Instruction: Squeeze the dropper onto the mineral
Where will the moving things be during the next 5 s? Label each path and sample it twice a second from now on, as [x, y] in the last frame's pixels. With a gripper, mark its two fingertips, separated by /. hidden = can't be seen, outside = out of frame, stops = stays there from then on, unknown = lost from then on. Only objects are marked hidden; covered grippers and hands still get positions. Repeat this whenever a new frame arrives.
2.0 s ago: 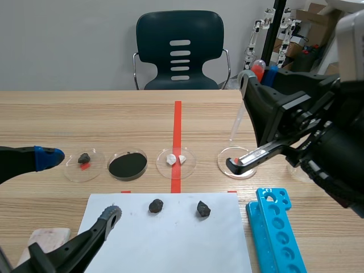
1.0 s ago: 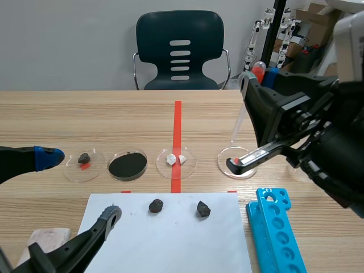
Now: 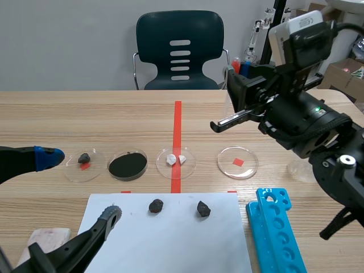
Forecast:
clear plastic dropper with red bulb: [230, 91] [214, 97] [202, 102] [184, 109] [173, 121] [173, 123] [176, 122] stops
robot's right gripper: [227, 72]/[233, 71] [212, 82]/[217, 81] [201, 80]/[206, 79] [178, 90]/[182, 88] [168, 106]/[173, 104] [170, 105]/[175, 104] [173, 104]/[177, 102] stops

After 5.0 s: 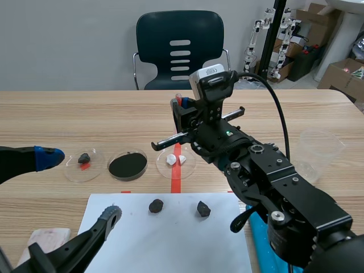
clear plastic dropper with red bulb: [176, 121] [176, 121] [176, 119] [175, 118] [176, 96] [182, 96] [208, 104] [215, 110] stops
robot's right gripper: [175, 103]/[176, 102] [175, 102]/[176, 102] [175, 101]/[176, 101] [174, 98]/[175, 97] [174, 69]/[175, 69] [178, 69]/[179, 68] [210, 74]/[211, 74] [213, 82]/[214, 82] stops

